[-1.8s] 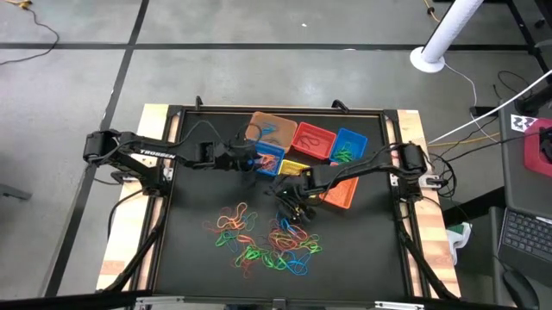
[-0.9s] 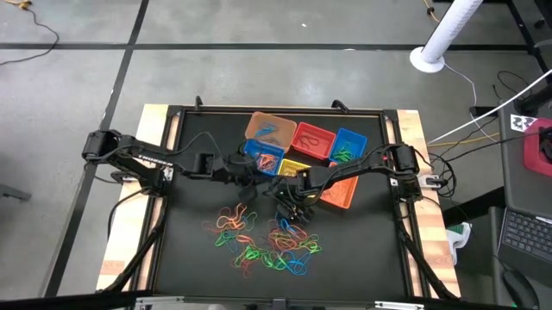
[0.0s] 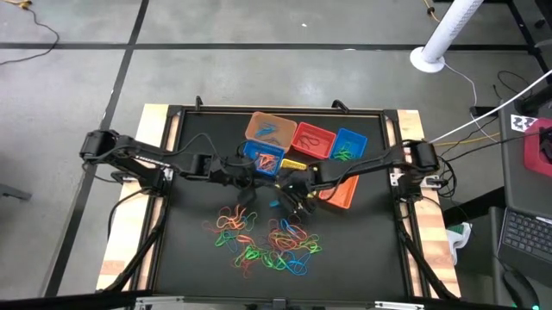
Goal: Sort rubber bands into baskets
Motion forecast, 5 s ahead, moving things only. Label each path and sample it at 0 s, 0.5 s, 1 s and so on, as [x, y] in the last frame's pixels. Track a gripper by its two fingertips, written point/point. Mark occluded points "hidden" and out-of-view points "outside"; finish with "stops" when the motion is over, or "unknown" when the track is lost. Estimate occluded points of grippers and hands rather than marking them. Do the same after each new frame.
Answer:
blue rubber band: [274, 204] [267, 164] [271, 133] stops
yellow rubber band: [240, 213] hidden hidden hidden hidden hidden hidden hidden hidden [260, 208] [265, 208]
red rubber band: [214, 226] [214, 226] [214, 226] [214, 226] [214, 226] [214, 226] [214, 226] [215, 226] [223, 223] [231, 216] [232, 212]
blue rubber band: [229, 228] [229, 228] hidden hidden hidden hidden hidden hidden hidden [235, 219] [235, 215]
robot's left gripper: [263, 178]/[265, 185] [262, 194]/[262, 201] [256, 204]/[256, 212] [246, 203]/[248, 210] [239, 207]/[243, 214] [237, 213]/[240, 219] [236, 214]/[239, 219] [241, 218]/[242, 218] [250, 209]/[250, 210] [260, 204]/[260, 204] [267, 201]/[267, 201]
robot's right gripper: [281, 199]/[280, 198] [271, 159]/[271, 158] [278, 127]/[278, 126] [279, 128]/[279, 122] [279, 132]/[280, 122] [281, 133]/[281, 124] [282, 134]/[282, 125] [275, 150]/[275, 141] [270, 178]/[268, 169] [269, 196]/[265, 187] [269, 199]/[266, 190]

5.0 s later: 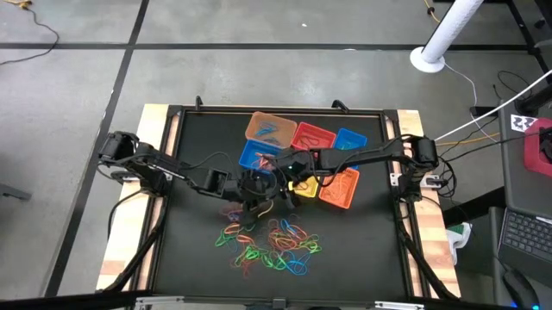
yellow rubber band: [265, 208] [264, 205] [267, 204] [279, 201] [297, 196] [311, 191] [332, 184] stops
robot's left gripper: [267, 201]/[267, 201] [268, 199]/[268, 199] [268, 198]/[268, 199] [267, 196]/[268, 201] [267, 195]/[267, 203] [265, 195]/[266, 203] [264, 195]/[266, 203] [262, 202]/[264, 210] [252, 206]/[253, 213] [252, 207]/[253, 211] [257, 212]/[257, 212]
robot's right gripper: [269, 199]/[266, 190] [272, 200]/[269, 191] [272, 200]/[270, 193] [278, 198]/[277, 198] [297, 194]/[297, 194] [327, 184]/[327, 184] [347, 173]/[347, 173] [335, 176]/[335, 174] [334, 179]/[333, 171] stops

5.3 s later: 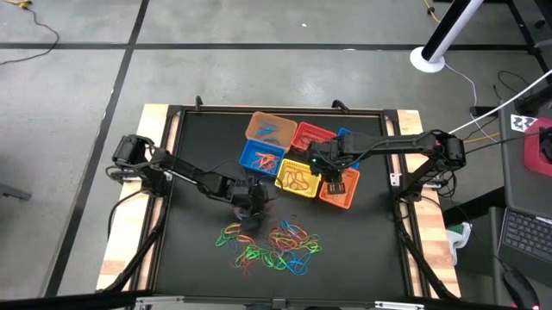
red rubber band: [267, 208] [275, 207] [289, 198] [297, 184] stops
red rubber band: [242, 209] [248, 203] stops
robot's left gripper: [265, 209]/[265, 209] [279, 198]/[279, 198] [295, 185]/[295, 185] [301, 164]/[301, 164] [297, 161]/[298, 165] stops
robot's right gripper: [327, 178]/[326, 170] [325, 177]/[324, 170] [322, 177]/[321, 169] [321, 184]/[320, 176] [322, 200]/[321, 194] [326, 227]/[323, 219] [322, 249]/[319, 240] [321, 244]/[319, 235] [317, 241]/[315, 233] [316, 238]/[315, 235] [323, 222]/[323, 222]

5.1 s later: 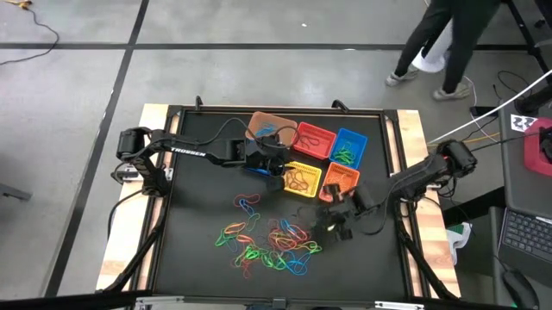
blue rubber band: [247, 208] [247, 208] [247, 208] [247, 208] [247, 208] [247, 208] [247, 208] [248, 208] [256, 208] [260, 204] [260, 204]
green rubber band: [312, 229] hidden [342, 156] [342, 155] [342, 155] [342, 155] [342, 155] [342, 155] [342, 155] hidden hidden
robot's left gripper: [294, 162]/[295, 168] [294, 162]/[294, 168] [286, 163]/[286, 169] [257, 182]/[257, 188] [262, 192]/[262, 198] [261, 198]/[263, 203] [260, 198]/[262, 203] [263, 200]/[263, 200] [280, 196]/[280, 196] [295, 183]/[295, 183] [303, 161]/[303, 161]
robot's right gripper: [325, 216]/[325, 216] [339, 165]/[339, 165] [353, 148]/[353, 148] [349, 150]/[350, 147] [347, 151]/[349, 144] [347, 150]/[349, 144] [345, 149]/[347, 143] [344, 149]/[346, 142] [342, 152]/[344, 145] [338, 156]/[340, 150] [333, 171]/[333, 165]

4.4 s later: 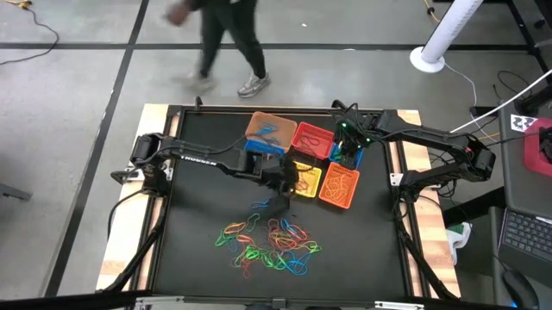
green rubber band: [313, 248] [313, 248] [313, 248] [313, 248] [313, 248] [313, 248] [319, 231] [325, 215] [332, 177] [340, 157] [342, 155]
robot's left gripper: [293, 187]/[293, 187] [303, 164]/[303, 164] [298, 162]/[298, 162] [291, 164]/[291, 170] [291, 164]/[291, 170] [292, 166]/[292, 172] [292, 165]/[292, 172] [292, 165]/[292, 172] [291, 166]/[292, 172] [271, 176]/[271, 183] [263, 190]/[263, 197]
robot's right gripper: [339, 154]/[341, 148] [333, 169]/[333, 164] [329, 186]/[329, 180] [330, 214]/[329, 207] [326, 247]/[325, 239] [319, 254]/[318, 246] [319, 251]/[319, 250] [334, 222]/[334, 221] [342, 165]/[342, 165] [350, 143]/[350, 143] [347, 144]/[350, 138]

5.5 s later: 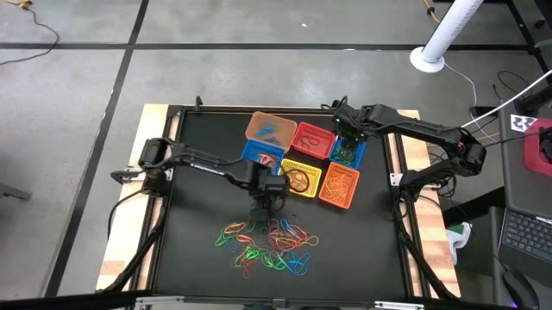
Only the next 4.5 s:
robot's left gripper: [269, 197]/[268, 204] [268, 198]/[268, 204] [267, 202]/[267, 202] [269, 190]/[269, 190] [276, 137]/[276, 137] [269, 111]/[269, 112] [270, 125]/[270, 125] [270, 123]/[271, 129] [273, 129]/[274, 136] [277, 135]/[277, 143]
robot's right gripper: [345, 144]/[348, 137] [345, 145]/[348, 137] [337, 161]/[339, 154] [333, 175]/[334, 168] [325, 205]/[324, 196] [321, 222]/[322, 213] [319, 240]/[319, 231] [313, 243]/[314, 234] [313, 243]/[313, 235] [313, 241]/[313, 240]

